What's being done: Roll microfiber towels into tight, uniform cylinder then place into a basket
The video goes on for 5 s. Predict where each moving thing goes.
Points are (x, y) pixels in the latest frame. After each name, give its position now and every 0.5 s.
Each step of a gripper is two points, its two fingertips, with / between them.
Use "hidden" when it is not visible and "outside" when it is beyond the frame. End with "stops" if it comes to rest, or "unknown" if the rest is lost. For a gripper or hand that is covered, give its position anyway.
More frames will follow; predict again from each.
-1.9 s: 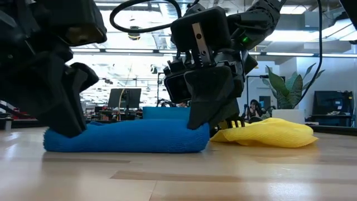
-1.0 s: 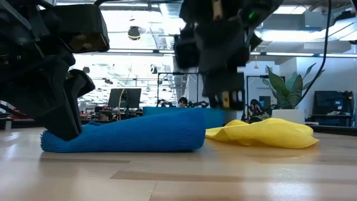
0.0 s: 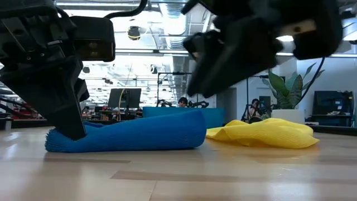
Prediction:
blue microfiber towel: (129, 133) (128, 133) (128, 135) (130, 134) (137, 133) (137, 132) (135, 132) (137, 131) (143, 130) (140, 131) (138, 132)
robot's left gripper: (80, 148)/(79, 148) (81, 148)/(79, 148) (81, 148)/(79, 148) (84, 143)/(82, 143) (101, 105)/(98, 106) (100, 106)/(90, 107) (102, 121)/(82, 128) (103, 136)/(90, 145) (76, 151)/(74, 150) (68, 156)/(66, 154) (65, 158)/(63, 156)
robot's right gripper: (205, 94)/(188, 92) (205, 135)/(180, 124) (197, 144)/(184, 138) (193, 138)/(192, 139) (196, 136)/(196, 137) (194, 134)/(194, 135) (192, 131)/(192, 132) (194, 131)/(195, 133) (223, 118)/(223, 120) (231, 118)/(230, 125) (258, 96)/(252, 120)

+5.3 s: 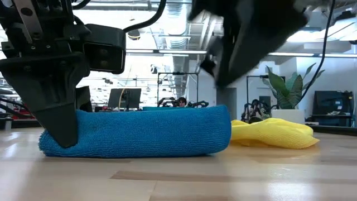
blue microfiber towel: (138, 132) (138, 132) (134, 135) (129, 136) (126, 135) (125, 133) (124, 133) (123, 135) (122, 138) (125, 137) (132, 135)
robot's left gripper: (69, 157)/(68, 155) (73, 156)/(72, 154) (74, 156)/(73, 154) (71, 158)/(68, 153) (57, 157)/(42, 145) (69, 94)/(57, 80) (98, 58)/(82, 40) (89, 135)/(79, 131) (66, 153)/(60, 151) (64, 156)/(58, 155) (74, 154)/(72, 151)
robot's right gripper: (234, 67)/(217, 83) (208, 78)/(197, 87) (187, 112)/(183, 116) (183, 140)/(181, 142) (182, 139)/(180, 141) (182, 138)/(180, 141) (181, 138)/(179, 140) (179, 137)/(177, 139) (177, 133)/(175, 138) (192, 105)/(186, 116) (215, 67)/(193, 79)

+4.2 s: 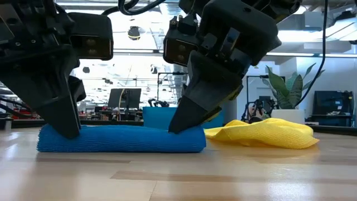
blue microfiber towel: (122, 138) (128, 136) (134, 134) (137, 134) (137, 135) (137, 134) (141, 127) (141, 127) (141, 130) (143, 132) (127, 136)
robot's left gripper: (64, 155)/(57, 154) (67, 155)/(63, 153) (89, 149)/(91, 146) (98, 147)/(99, 145) (97, 148)/(98, 146) (99, 142)/(98, 141) (108, 51)/(88, 45) (109, 87)/(92, 88) (121, 105)/(108, 109) (111, 134)/(106, 139) (83, 137)/(82, 137)
robot's right gripper: (174, 130)/(172, 137) (207, 80)/(195, 93) (201, 72)/(182, 76) (200, 89)/(179, 86) (192, 126)/(175, 116) (188, 142)/(177, 133) (184, 140)/(180, 136) (183, 139)/(179, 137) (183, 140)/(179, 137) (186, 141)/(182, 139) (226, 135)/(218, 144)

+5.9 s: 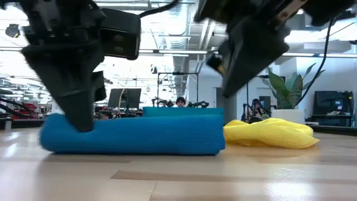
blue microfiber towel: (133, 135) (141, 133) (146, 133) (143, 132) (136, 129) (131, 127) (133, 129) (138, 129) (141, 127) (147, 129) (157, 129)
robot's left gripper: (93, 132)/(93, 132) (109, 128)/(109, 127) (108, 129)/(108, 128) (109, 129)/(109, 128) (104, 111)/(103, 110) (95, 114)/(95, 113) (84, 124)/(75, 121) (77, 119)/(65, 120) (99, 80)/(87, 81) (115, 112)/(108, 117) (114, 133)/(110, 137)
robot's right gripper: (228, 92)/(227, 93) (213, 83)/(197, 86) (212, 125)/(189, 122) (198, 128)/(196, 129) (189, 123)/(189, 123) (182, 130)/(182, 130) (183, 132)/(183, 132) (185, 131)/(185, 131) (186, 130)/(186, 132) (188, 132)/(189, 132) (192, 131)/(192, 132)

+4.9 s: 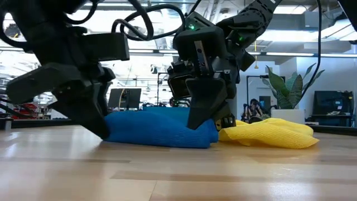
robot's left gripper: (112, 132)/(108, 137) (92, 112)/(85, 114) (127, 94)/(124, 95) (124, 118)/(123, 118) (115, 133)/(114, 133) (113, 136)/(112, 136) (114, 136)/(114, 136) (115, 135)/(115, 135) (115, 136)/(115, 135) (117, 134)/(117, 134) (126, 121)/(125, 121)
robot's right gripper: (191, 131)/(192, 132) (195, 133)/(195, 134) (195, 133)/(195, 134) (195, 133)/(196, 134) (193, 130)/(195, 137) (196, 113)/(201, 133) (200, 73)/(196, 85) (187, 85)/(178, 82) (177, 121)/(173, 114) (179, 139)/(179, 138) (187, 131)/(188, 133)

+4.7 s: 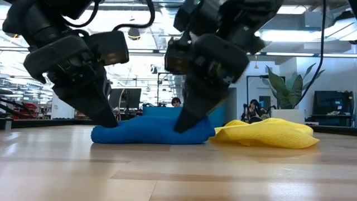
blue microfiber towel: (154, 131) (165, 129) (165, 129) (165, 129) (165, 130) (168, 128) (162, 128) stops
robot's left gripper: (120, 131)/(120, 131) (130, 112)/(129, 112) (138, 102)/(136, 103) (147, 105)/(136, 112) (148, 134)/(141, 144) (138, 147)/(137, 147) (128, 149)/(128, 148) stops
robot's right gripper: (180, 138)/(180, 138) (185, 130)/(186, 133) (185, 129)/(186, 131) (184, 129)/(185, 131) (184, 128)/(185, 131) (190, 124)/(190, 133) (200, 110)/(196, 127) (218, 62)/(206, 72) (195, 41)/(184, 46) (189, 120)/(179, 115) (184, 123)/(179, 120)

